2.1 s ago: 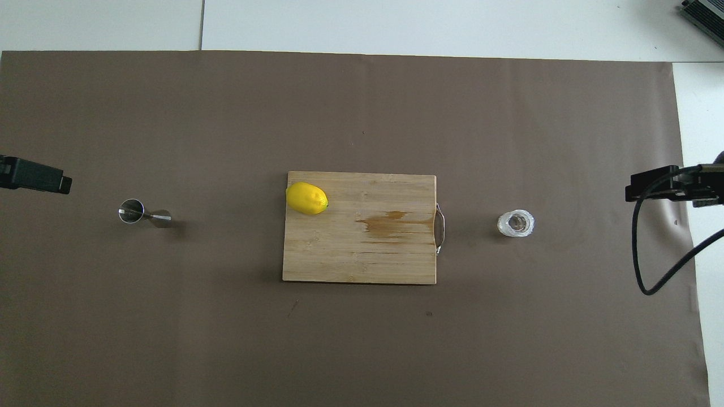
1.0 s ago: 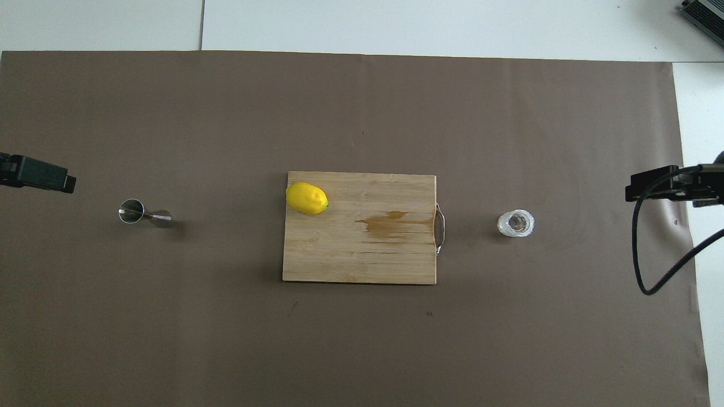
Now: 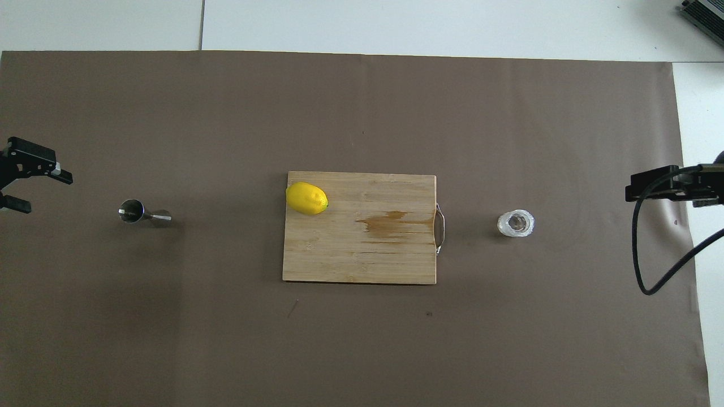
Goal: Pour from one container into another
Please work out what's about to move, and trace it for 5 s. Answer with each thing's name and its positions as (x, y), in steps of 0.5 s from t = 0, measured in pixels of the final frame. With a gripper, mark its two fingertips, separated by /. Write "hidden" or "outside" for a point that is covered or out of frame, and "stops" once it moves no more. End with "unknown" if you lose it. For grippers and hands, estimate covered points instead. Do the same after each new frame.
robot's left gripper: (60, 176)/(20, 204) (63, 181)/(43, 222) (89, 182)/(83, 226) (102, 189)/(100, 232) (113, 195)/(112, 237) (122, 199)/(121, 241) (128, 197)/(128, 239) (129, 194)/(130, 236) (131, 193)/(132, 236) (136, 197)/(137, 233) (137, 197)/(138, 231)

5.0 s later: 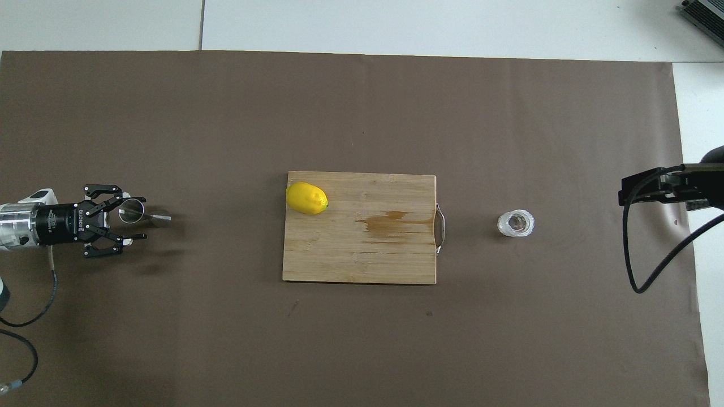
steel jigger: (144, 214) (144, 216) (144, 211) (161, 200) (203, 196) (270, 187) (326, 195) (356, 209) (364, 215) stops
robot's left gripper: (137, 197)/(138, 231) (140, 204)/(141, 224) (137, 194)/(139, 215) (159, 184)/(159, 207) (204, 179)/(205, 201) (274, 171)/(276, 193) (329, 176)/(335, 198) (358, 191)/(366, 211) (364, 198)/(372, 217) stops

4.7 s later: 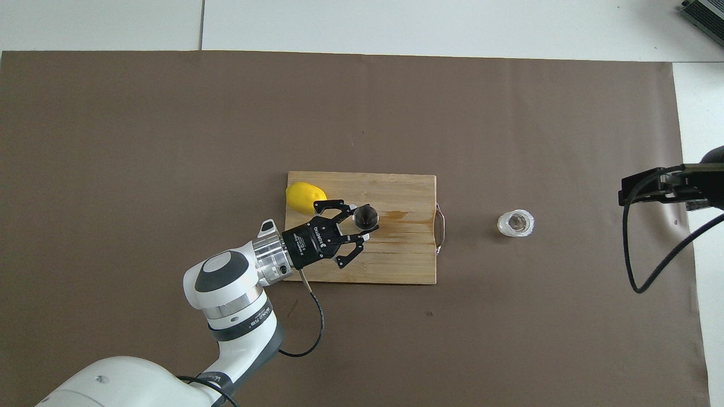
robot's left gripper: (365, 203)/(373, 221) (365, 203)/(373, 221) (365, 204)/(373, 221) (360, 199)/(373, 228) (352, 194)/(370, 232) (343, 190)/(358, 231) (329, 194)/(339, 236) (283, 187)/(285, 232) (219, 172)/(210, 220) (176, 148)/(156, 195) (137, 129)/(106, 175)
robot's right gripper: (687, 202)/(624, 198) (687, 202)/(624, 198) (687, 202)/(624, 198) (687, 202)/(624, 198) (687, 202)/(624, 198) (687, 202)/(624, 198) (687, 202)/(624, 198) (687, 202)/(624, 198) (670, 197)/(611, 205) (628, 195)/(587, 228) (579, 187)/(562, 231)

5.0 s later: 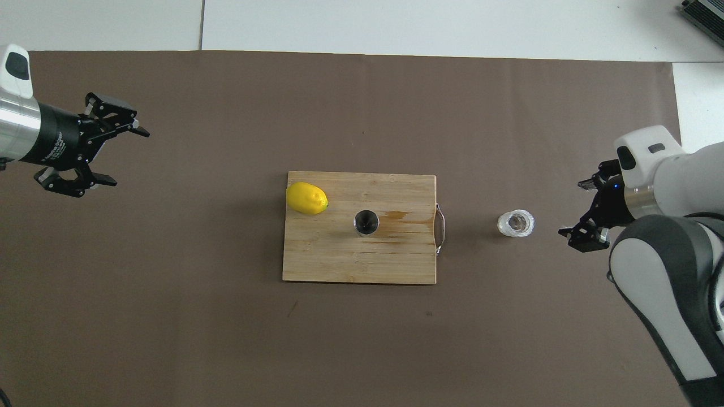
small clear glass: (516, 224) (516, 224) (516, 224) (516, 224) (516, 224) (516, 224) (516, 224) (516, 224) (514, 225) (507, 218) (480, 206)
robot's left gripper: (138, 130)/(108, 175) (108, 112)/(67, 154) (95, 132)/(36, 150) (79, 143)/(15, 152) (59, 155)/outside (66, 160)/outside (68, 180)/outside (64, 180)/outside (61, 182)/outside (60, 183)/outside (55, 183)/outside
robot's right gripper: (581, 187)/(564, 231) (549, 188)/(543, 230) (540, 209)/(539, 249) (532, 213)/(531, 252) (522, 213)/(521, 251) (518, 213)/(517, 251) (508, 212)/(507, 250) (508, 212)/(507, 250) (506, 217)/(505, 237) (502, 210)/(501, 231) (472, 197)/(469, 219)

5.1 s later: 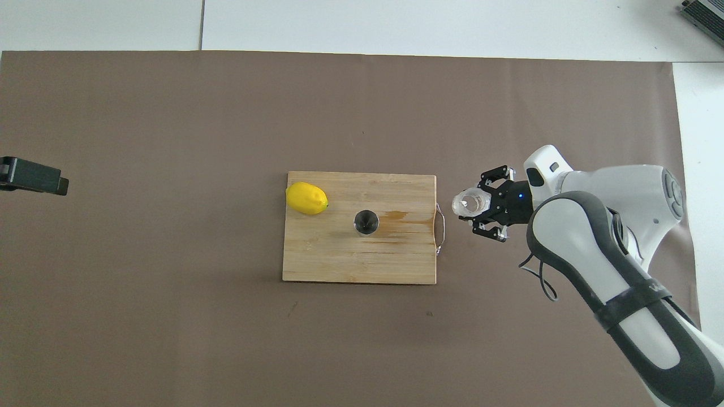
small clear glass: (471, 202) (441, 195) (415, 200) (400, 208) (390, 213) (388, 213) hidden hidden hidden (400, 205) (398, 206)
robot's left gripper: (55, 183)/outside (55, 183)/outside (53, 183)/outside (53, 183)/outside (53, 183)/outside (55, 184)/outside (61, 185)/outside (62, 186)/outside (68, 186)/(0, 177) stops
robot's right gripper: (463, 194)/(460, 216) (437, 187)/(431, 210) (417, 191)/(412, 215) (406, 196)/(402, 221) (398, 200)/(393, 225) (400, 199)/(394, 223) (401, 197)/(395, 221) (400, 192)/(396, 216) (398, 192)/(397, 216) (395, 191)/(398, 215) (391, 191)/(396, 215)

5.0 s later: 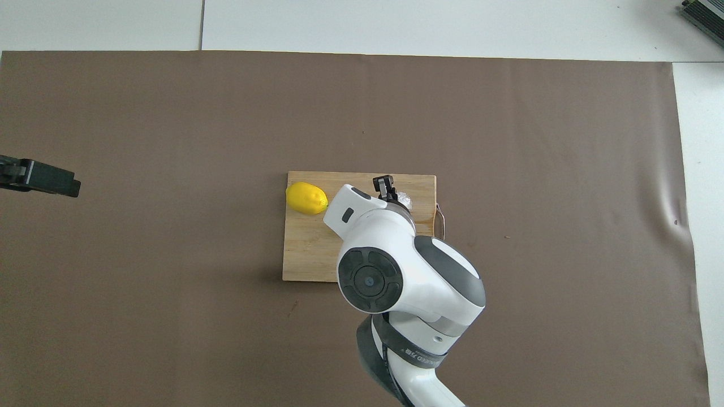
robot's right gripper: (391, 191)/(396, 215) (389, 191)/(396, 214) (387, 193)/(395, 216) (392, 191)/(400, 214) (390, 187)/(398, 210) (387, 186)/(396, 209) (383, 188)/(392, 211) (386, 186)/(395, 209) (393, 182)/(401, 206) (398, 184)/(404, 209) (422, 182)/(426, 207)

